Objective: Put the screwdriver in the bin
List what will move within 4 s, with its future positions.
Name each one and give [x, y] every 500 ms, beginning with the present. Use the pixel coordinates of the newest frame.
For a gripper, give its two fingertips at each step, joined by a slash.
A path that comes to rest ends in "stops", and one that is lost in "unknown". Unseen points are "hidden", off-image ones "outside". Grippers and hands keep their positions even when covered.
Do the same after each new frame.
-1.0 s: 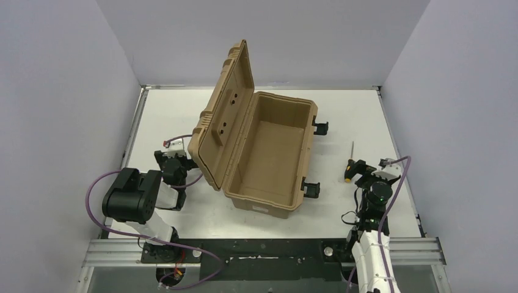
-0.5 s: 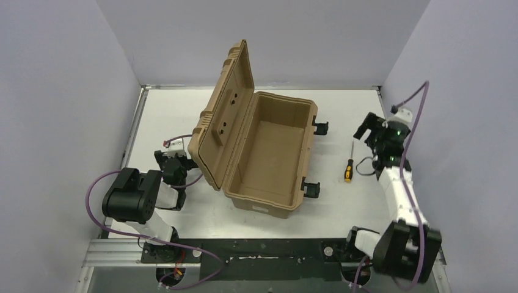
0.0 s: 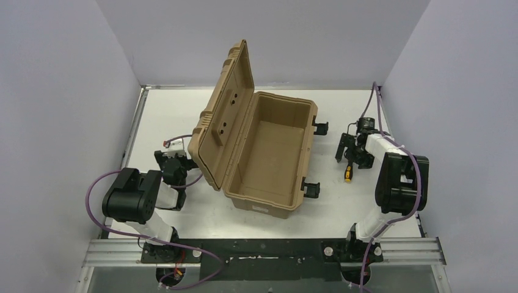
black and yellow screwdriver: [350, 162] [348, 138] [333, 96] [276, 129] [272, 160] [274, 159] [279, 156] stops
right gripper: [338, 160]/[359, 166] [345, 139]/[350, 141] [330, 96]/[336, 97] [274, 129]/[279, 128] [271, 161]/[278, 160] [270, 151]/[287, 150] [273, 123]/[291, 123] [338, 111]/[355, 117] [345, 158]/[359, 165]

